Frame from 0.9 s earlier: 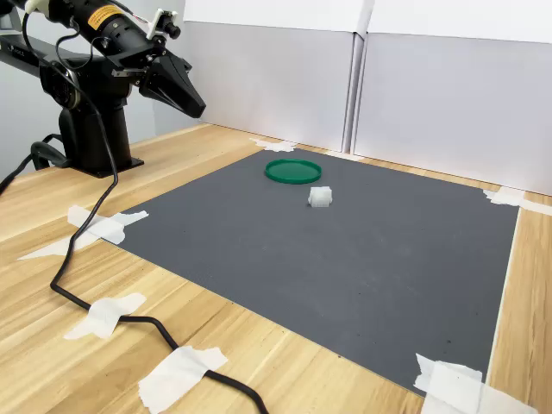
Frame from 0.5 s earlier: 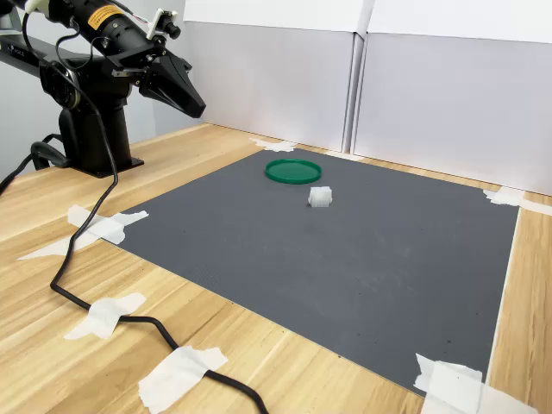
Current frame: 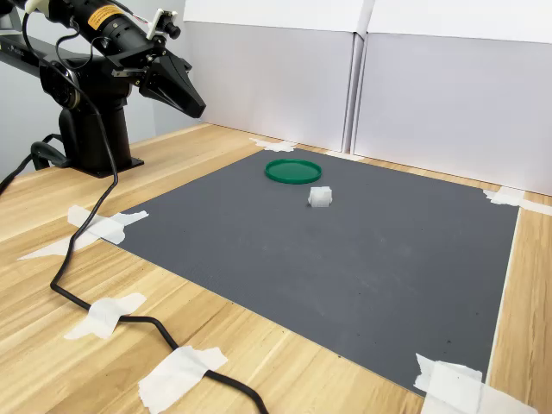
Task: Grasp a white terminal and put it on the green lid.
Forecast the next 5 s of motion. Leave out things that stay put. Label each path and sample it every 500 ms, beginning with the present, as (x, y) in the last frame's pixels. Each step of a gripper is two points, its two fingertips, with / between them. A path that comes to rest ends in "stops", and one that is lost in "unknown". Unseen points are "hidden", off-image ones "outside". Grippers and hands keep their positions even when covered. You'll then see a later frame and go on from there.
white terminal block: (320, 197) (320, 197) (320, 197) (320, 197) (320, 197) (320, 197) (320, 197) (320, 197) (320, 197) (321, 197) (328, 173)
black robot gripper: (198, 114)/(202, 110) (198, 112)/(203, 108) (200, 105)/(204, 101) (217, 111)/(226, 103) (239, 120)/(252, 108) (260, 128)/(278, 113) (310, 146)/(319, 129) (309, 185)/(317, 166) (315, 207)/(323, 188) (317, 207)/(323, 195) (323, 179)/(329, 169)

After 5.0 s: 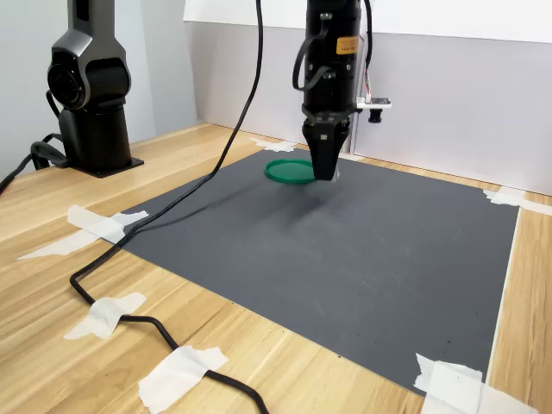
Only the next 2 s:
white terminal block: (328, 173) (311, 166) (294, 160) stops
black robot gripper: (323, 179)/(329, 169) (309, 169)/(313, 162) (295, 160)/(296, 154) (308, 141)/(310, 132) (269, 42)/(273, 36)

